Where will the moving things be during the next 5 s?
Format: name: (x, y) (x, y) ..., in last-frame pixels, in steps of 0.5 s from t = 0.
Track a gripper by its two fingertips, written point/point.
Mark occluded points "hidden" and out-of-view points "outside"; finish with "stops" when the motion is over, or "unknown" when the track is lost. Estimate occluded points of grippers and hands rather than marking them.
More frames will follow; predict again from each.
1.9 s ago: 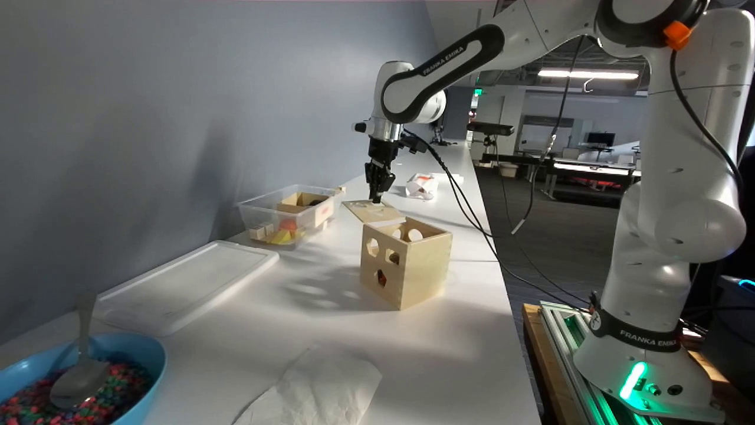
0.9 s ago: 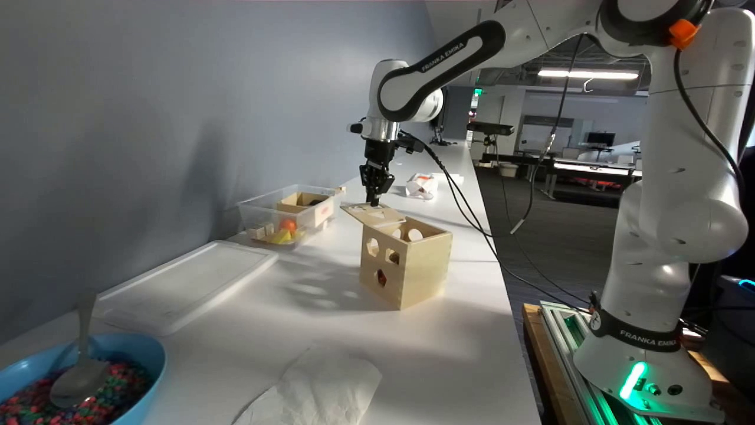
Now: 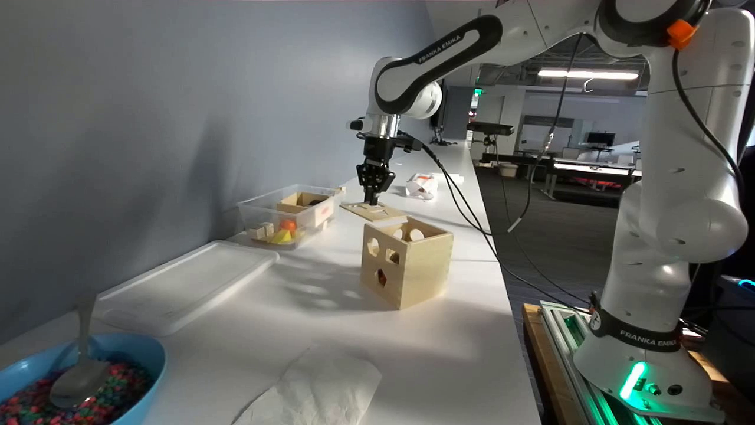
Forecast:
wooden lid with shape holes: (373, 212) (373, 214) (374, 216) (372, 216) (371, 218) (372, 220) (374, 222) (377, 224) (379, 227) stops
gripper: (369, 203)/(373, 204) (370, 204)/(374, 206) (370, 207)/(375, 209) (369, 208)/(373, 210) (366, 208)/(371, 210) (366, 210)/(371, 212) (370, 212)/(375, 214) (372, 212)/(377, 214) (374, 215)/(379, 217) stops

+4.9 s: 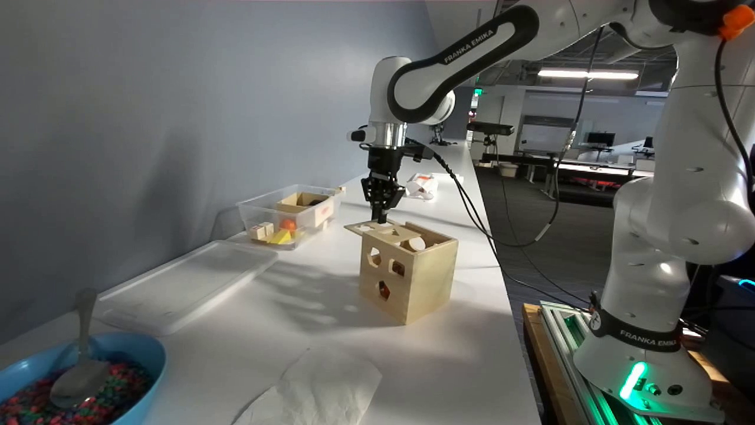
wooden shape sorter box: (408, 270) (407, 271) (403, 275) (399, 279) (395, 282) (390, 281) (385, 280) stops
wooden lid with shape holes: (382, 231) (380, 232) (377, 235) (373, 237) (370, 238) stops
gripper: (376, 220)/(381, 222) (374, 221)/(380, 223) (374, 221)/(380, 223) (372, 223)/(378, 225) (367, 225)/(372, 228) (374, 223)/(376, 225) (372, 224)/(375, 226) (365, 216)/(374, 224) (371, 197)/(386, 207) (365, 201)/(382, 209) (346, 212)/(364, 219)

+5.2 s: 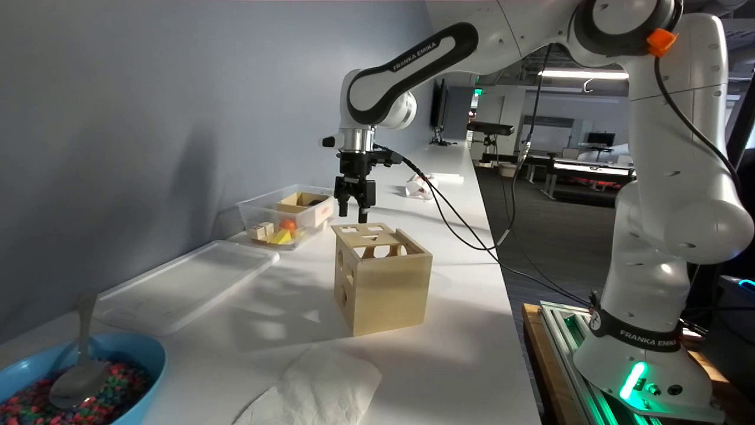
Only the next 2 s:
wooden lid with shape holes: (366, 234) (366, 238) (375, 244) stops
gripper: (345, 216)/(363, 222) (340, 223)/(355, 229) (335, 228)/(352, 234) (335, 231)/(353, 237) (370, 202)/(378, 211)

